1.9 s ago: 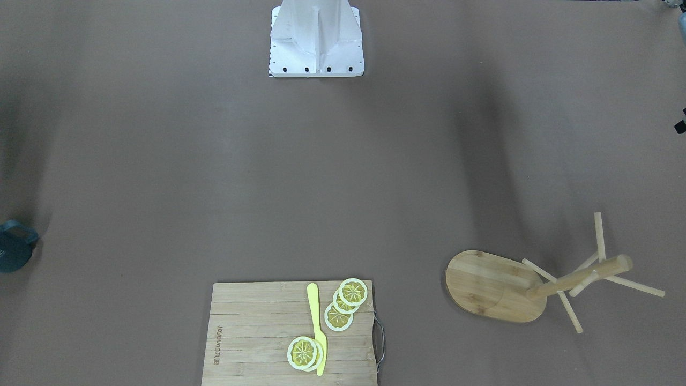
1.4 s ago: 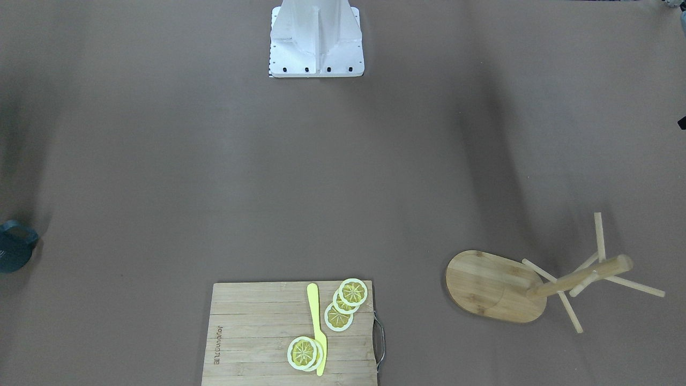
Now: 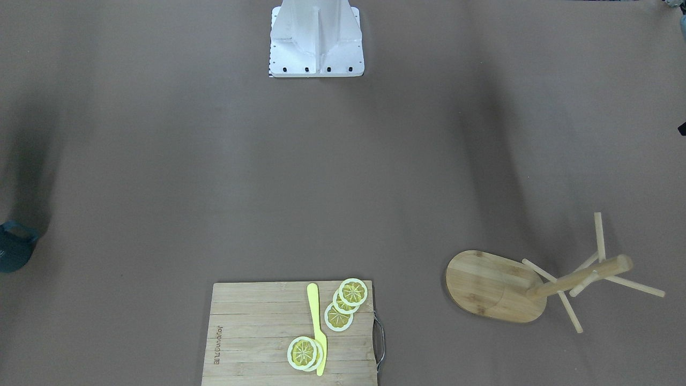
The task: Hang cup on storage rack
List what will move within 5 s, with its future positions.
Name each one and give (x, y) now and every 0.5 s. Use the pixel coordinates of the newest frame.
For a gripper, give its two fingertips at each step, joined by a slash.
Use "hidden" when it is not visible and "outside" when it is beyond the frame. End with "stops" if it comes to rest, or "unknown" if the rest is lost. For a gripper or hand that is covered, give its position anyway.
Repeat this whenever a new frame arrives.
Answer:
blue mug: (11, 247) (11, 247) (12, 247) (61, 235) (157, 212) (250, 189) (299, 179) (331, 173) stops
robot's left gripper: outside/(681, 133) outside/(681, 133) outside/(682, 133) outside/(681, 132) outside/(681, 133) outside/(684, 138) outside/(684, 143) outside/(684, 144) outside/(663, 152) (639, 164)/(605, 158) (552, 171)/(517, 156)
robot's right gripper: outside outside outside outside (118, 214)/(116, 214) (238, 176)/(237, 176) (293, 164)/(291, 164) (308, 159)/(306, 159) (320, 156)/(299, 154) (291, 160)/(253, 157) (214, 180)/(175, 179)

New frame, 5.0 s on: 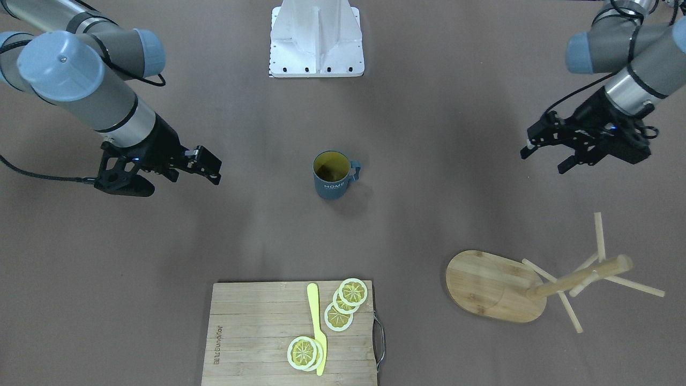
robot's left gripper: (558, 171)/(524, 157) (485, 167)/(451, 147) (437, 173)/(405, 149) (414, 190)/(390, 159) (402, 195)/(384, 161) (384, 189)/(370, 155) (373, 185)/(358, 154) (368, 186)/(353, 156) (360, 187)/(347, 160) (355, 183)/(346, 164) (356, 183)/(348, 166)
robot's right gripper: (217, 179)/(179, 177) (173, 197)/(134, 195) (124, 208)/(83, 207) (95, 217)/(53, 217) (88, 219)/(46, 219) (84, 220)/(42, 221) stops

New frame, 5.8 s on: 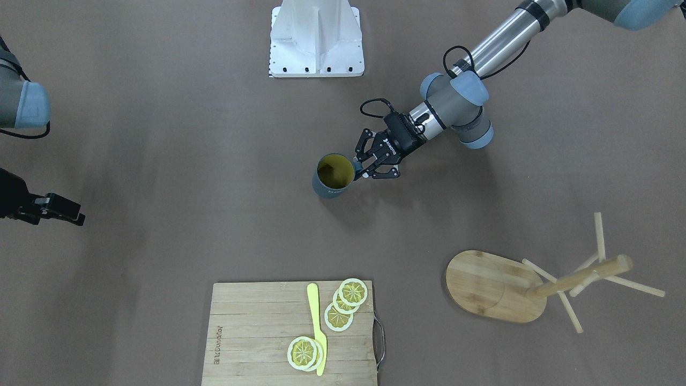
blue mug: (334, 176) (364, 191) (393, 206) (430, 228) (468, 252) (501, 274) (530, 296) (547, 298) (553, 289) (554, 279) (555, 269)
robot's left gripper: (353, 179)/(348, 172) (364, 185)/(358, 179) (385, 193)/(382, 187) (413, 206)/(413, 202) (449, 226)/(453, 224) (477, 251)/(484, 250) (499, 269)/(508, 270) (519, 270)/(529, 273) (526, 253)/(536, 255) (530, 242)/(539, 244) (529, 240)/(538, 242)

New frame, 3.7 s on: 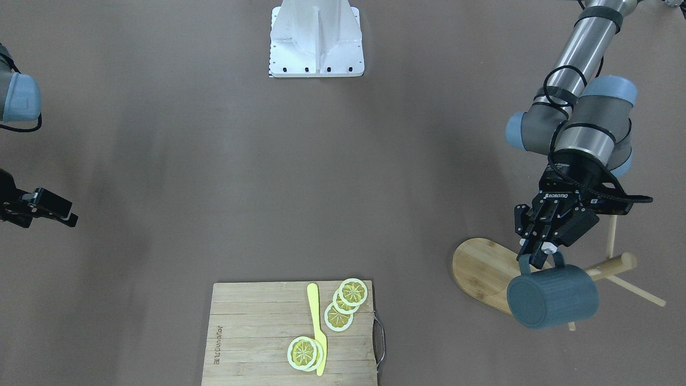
blue mug: (552, 295) (553, 284) (555, 274) (556, 272) (559, 276) stops
robot's left gripper: (524, 263)/(534, 265) (529, 246)/(538, 248) (530, 241)/(539, 243) (528, 240)/(537, 242) (528, 239)/(537, 242) (528, 238)/(544, 242) (547, 225)/(590, 235) (615, 202)/(656, 208) (653, 188)/(663, 180) outside/(684, 182) outside
robot's right gripper: (73, 222)/(31, 224) (73, 221)/(30, 223) (73, 221)/(31, 223) (73, 221)/(31, 222) (74, 221)/(31, 222) (73, 220)/(30, 222) (73, 220)/(30, 222) (72, 220)/(30, 222) (53, 226)/(9, 226) (4, 233)/outside outside

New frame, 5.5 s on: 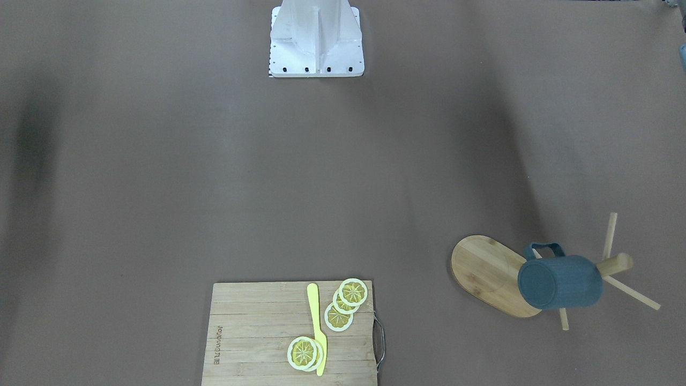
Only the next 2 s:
robot's left gripper: outside outside/(667, 161) (685, 159)/(648, 152) outside/(650, 152) (685, 160)/(646, 156)

